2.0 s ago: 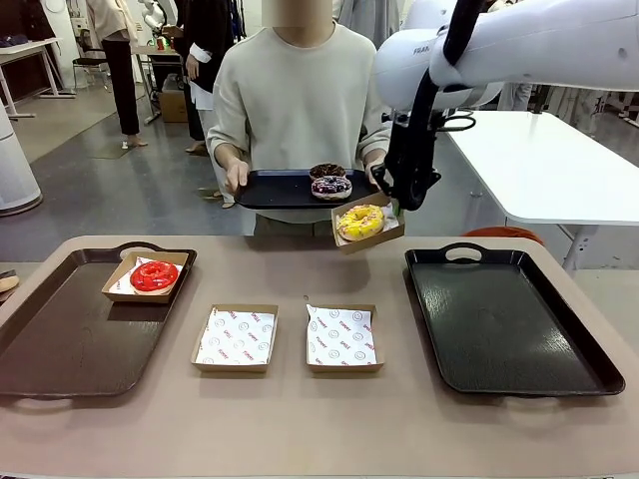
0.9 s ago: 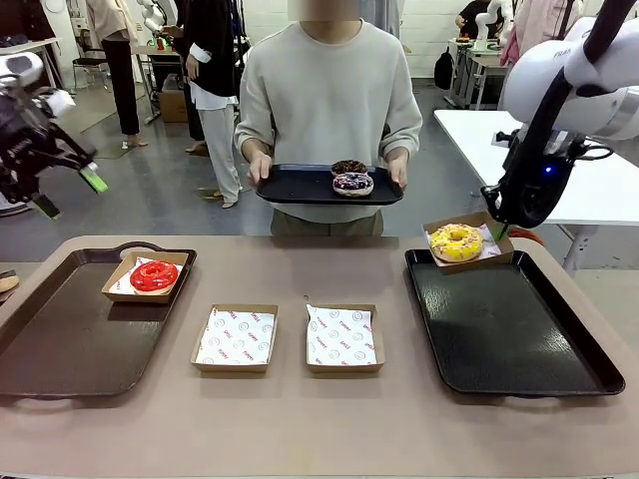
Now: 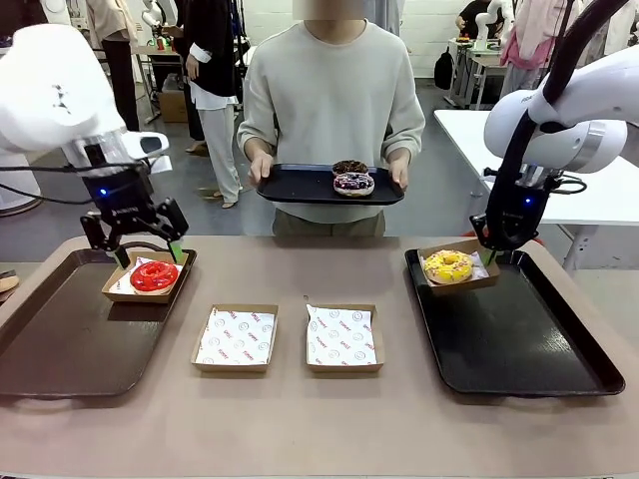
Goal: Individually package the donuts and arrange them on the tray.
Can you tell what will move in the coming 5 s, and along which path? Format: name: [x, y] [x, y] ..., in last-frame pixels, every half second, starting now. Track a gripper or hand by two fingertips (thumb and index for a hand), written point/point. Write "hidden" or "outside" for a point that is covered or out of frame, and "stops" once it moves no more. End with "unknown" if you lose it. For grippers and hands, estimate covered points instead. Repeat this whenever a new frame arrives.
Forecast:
robot's left gripper: [177, 260]/[128, 267] [195, 291]/[147, 293] [213, 312]/[165, 312] [223, 332]/[176, 331] [226, 331]/[179, 331] [226, 331]/[179, 331] [227, 332]/[181, 332] [234, 339]/[187, 338] [234, 338]/[187, 337] [232, 331]/[184, 332] [229, 334]/[183, 336]

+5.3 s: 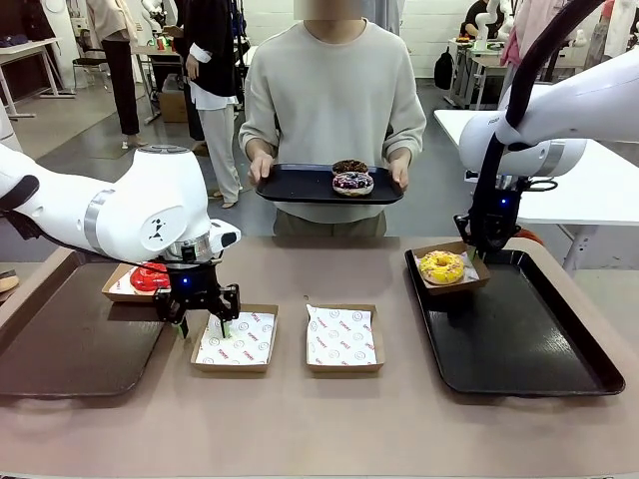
paper-lined cardboard box: [237, 338] [236, 337] [236, 337] [234, 317] [238, 267] [248, 236] [251, 227] stops
chocolate sprinkled donut: [349, 171] [351, 170] [352, 170] [352, 169] [353, 168] [351, 168] [349, 170] [348, 171] [339, 156] [286, 184] [258, 222]
hand on the left: [265, 177]/[259, 186] [265, 176]/[259, 185] [266, 175]/[260, 184] [267, 174]/[261, 183] [268, 173]/[261, 183] [266, 165]/[258, 181] [318, 157]/[324, 159] [349, 163]/[363, 164] [342, 155]/[356, 156] [291, 177]/[303, 183] [274, 210]/[288, 224]
robot's left gripper: [210, 339]/[206, 339] [209, 335]/[207, 335] [209, 334]/[208, 334] [206, 319]/[206, 319] [206, 257]/[205, 257] [220, 226]/[219, 226] [222, 216]/[222, 216] stops
robot's right gripper: [494, 258]/[460, 254] [497, 257]/[458, 253] [498, 256]/[458, 252] [507, 254]/[470, 237] [583, 248]/[566, 212] [623, 267]/[620, 224] [636, 285]/outside [630, 289]/[636, 247] stops

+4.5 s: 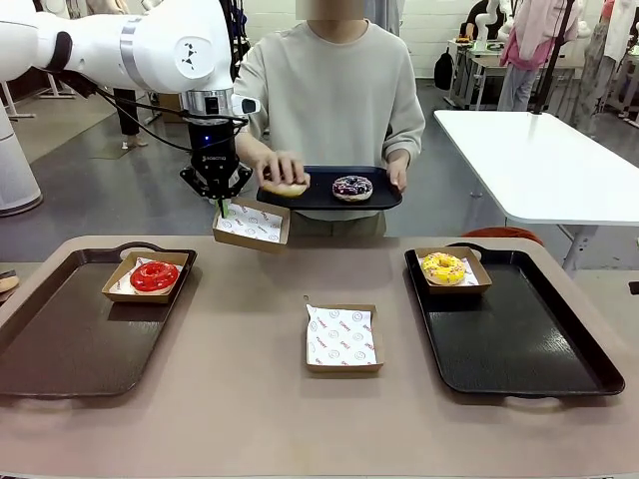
paper-lined cardboard box: [252, 225] [252, 225] [253, 227] [253, 227] [235, 214] [167, 236] [100, 258] [91, 277] [88, 284] [80, 290] [66, 300]
chocolate sprinkled donut: [286, 184] [258, 222] [259, 228] [259, 228] [243, 214] [179, 236] [116, 258] [107, 278] [103, 285] [94, 291] [80, 300]
purple donut with white drizzle: [352, 189] [354, 187] [351, 186] [341, 186] [332, 190] [340, 188] [347, 187] [355, 187] stops
small black serving tray: [329, 188] [332, 187] [327, 186] [316, 186] [309, 190] [316, 188] [324, 187] [332, 187] stops
hand on the left: [291, 177]/[303, 183] [274, 210]/[288, 224] [277, 201]/[293, 212] [249, 172]/[242, 184] [240, 182]/[233, 187] [248, 181]/[242, 187] [256, 180]/[251, 188] [263, 180]/[259, 189] stops
hand on the right: [394, 184]/[401, 192] [396, 182]/[402, 189] [393, 180]/[400, 188] [382, 183]/[389, 190] [374, 185]/[381, 192] [382, 183]/[389, 191] [389, 182]/[396, 190] [397, 182]/[403, 190] stops
robot's left gripper: [224, 215]/[223, 215] [224, 215]/[223, 215] [223, 215]/[223, 215] [223, 215]/[223, 215] [209, 202]/[208, 202] [123, 205]/[122, 205] [77, 247]/[76, 247] [67, 272]/[66, 272] [63, 278]/[62, 278] [63, 277]/[62, 278] [57, 281]/[56, 281]
robot's right gripper: [631, 289]/[637, 247] [631, 289]/[637, 247] [631, 289]/[637, 247] [631, 289]/[637, 247] [600, 281]/[598, 242] [512, 243]/[487, 210] [441, 265]/[400, 248] [427, 295]/[385, 283] [427, 296]/[385, 284] [427, 296]/[385, 284] [429, 301]/[384, 294]

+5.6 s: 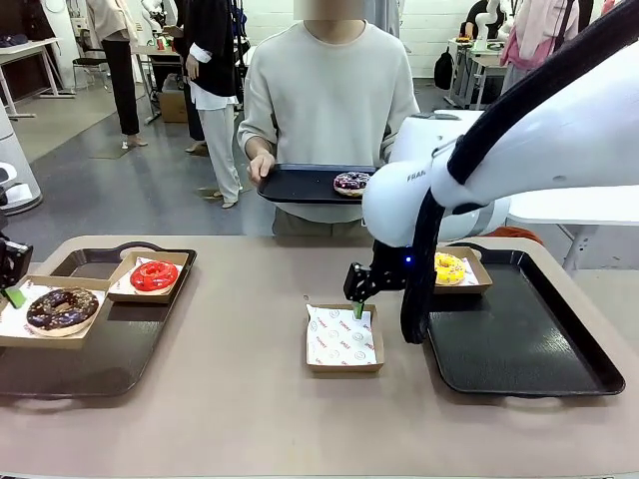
paper-lined cardboard box: [49, 312] [51, 322] [52, 331] [56, 333] [61, 329] [65, 328] [64, 330] stops
paper-lined cardboard box: [343, 338] [343, 338] [343, 338] [343, 338] [343, 338] [343, 338] [343, 338] [341, 338] [340, 340] [339, 321] [347, 250]
chocolate sprinkled donut: [63, 311] [65, 321] [67, 330] [70, 333] [74, 330] stops
robot's left gripper: [18, 306]/[17, 306] [17, 319]/[16, 319] [21, 328]/[21, 328] [29, 330]/[28, 330] [35, 324]/[34, 324] [37, 322]/[36, 323] [50, 321]/[23, 324] [50, 321]/[23, 324] [58, 315]/[10, 321] [55, 306]/[7, 318] outside
robot's right gripper: [405, 316]/[358, 315] [397, 328]/[350, 331] [396, 332]/[349, 334] [395, 332]/[348, 334] [396, 333]/[349, 335] [396, 333]/[349, 334] [381, 341]/[364, 341] [372, 342]/[371, 342] [372, 341]/[371, 341] [371, 328]/[371, 328] [387, 240]/[387, 240]

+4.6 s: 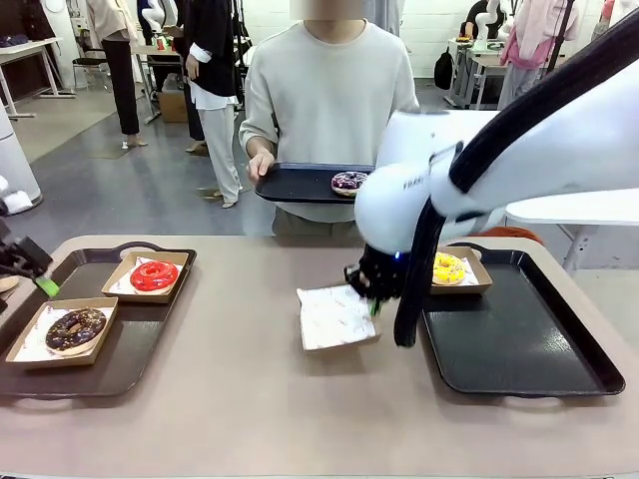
paper-lined cardboard box: [339, 316] [349, 234] [339, 205] [337, 207] [334, 205] [334, 205] [335, 205] [335, 205] [335, 206] [350, 207] [397, 229]
purple donut with white drizzle: [351, 184] [351, 184] [346, 185] [344, 185] [340, 176] [329, 140] [329, 167] [328, 194] [327, 205] [344, 206] [390, 229]
small black serving tray: [329, 184] [329, 184] [325, 183] [324, 182] [324, 180] [323, 180] [322, 180] [320, 181] [314, 182] [304, 185] [307, 186]
hand on the left: [262, 174]/[257, 185] [261, 172]/[255, 186] [294, 159]/[287, 173] [337, 175]/[350, 182] [337, 171]/[350, 175] [333, 144]/[350, 137] [331, 152]/[340, 153] [329, 160]/[330, 168] [279, 160]/[267, 169] [241, 176]/[232, 184] [242, 178]/[236, 187]
hand on the right: outside [394, 181]/[401, 189] [393, 180]/[400, 188] [392, 179]/[398, 188] [392, 178]/[398, 187] [391, 178]/[397, 187] [390, 178]/[396, 187] [388, 178]/[395, 187] [381, 178]/[388, 187] [372, 179]/[379, 187] [376, 180]/[384, 186]
robot's left gripper: [51, 297]/[5, 314] outside outside outside stops
robot's right gripper: [373, 313]/[372, 313] [387, 227]/[387, 227] [369, 202]/[368, 202] [366, 205]/[365, 205] [365, 202]/[364, 202] [365, 202]/[364, 202] [365, 202]/[364, 202] [365, 202]/[365, 202] [365, 202]/[365, 202] [372, 203]/[371, 203] [450, 221]/[449, 221]

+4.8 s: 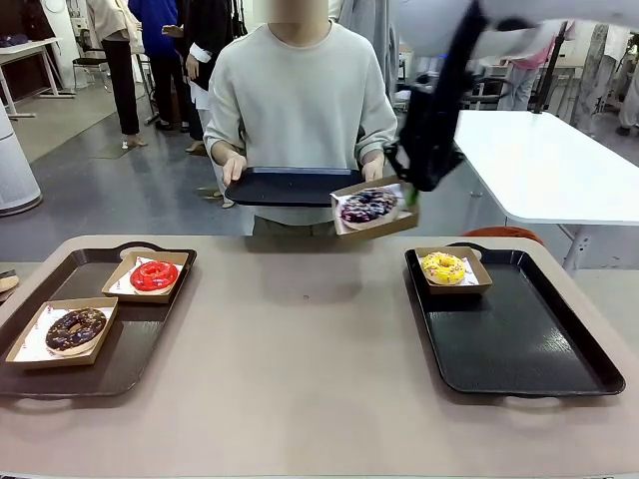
paper-lined cardboard box: [374, 209] [432, 260] [478, 303] [481, 311] [483, 311] [484, 314] [486, 322] [487, 330] [487, 336] [487, 339] [480, 339]
purple donut with white drizzle: [368, 209] [423, 260] [468, 304] [472, 313] [473, 312] [475, 316] [476, 324] [478, 332] [479, 337] [479, 339] [470, 339]
small black serving tray: [299, 187] [318, 184] [347, 179] [403, 165] [437, 158] [454, 157] [478, 162] [503, 167] [521, 172] [529, 178] [529, 178]
hand on the left: [235, 179]/[228, 186] [252, 178]/[248, 188] [281, 175]/[279, 188] [350, 167]/[350, 178] [404, 167]/[407, 176] [449, 168]/[452, 178] [480, 173]/[484, 183] [511, 178]/[516, 189] [531, 183]/[536, 195] [533, 189]/[538, 201] [533, 189]/[538, 201]
hand on the right: [369, 181]/[377, 187] [386, 178]/[394, 184] [406, 171]/[415, 177] [437, 150]/[450, 153] [447, 140]/[463, 141] [447, 136]/[463, 135] [463, 141]/[479, 140] [479, 146]/[494, 145] [493, 151]/[508, 151] [504, 158]/[519, 158] [503, 158]/[518, 158]
robot's right gripper: [409, 203]/[409, 203] [494, 267]/[493, 267] [517, 301]/[517, 301] [519, 309]/[519, 309] [520, 308]/[519, 308] [524, 313]/[524, 313] [526, 325]/[525, 325] [523, 331]/[522, 331] [524, 337]/[523, 337] [528, 339]/[512, 337] [542, 335]/[500, 331]

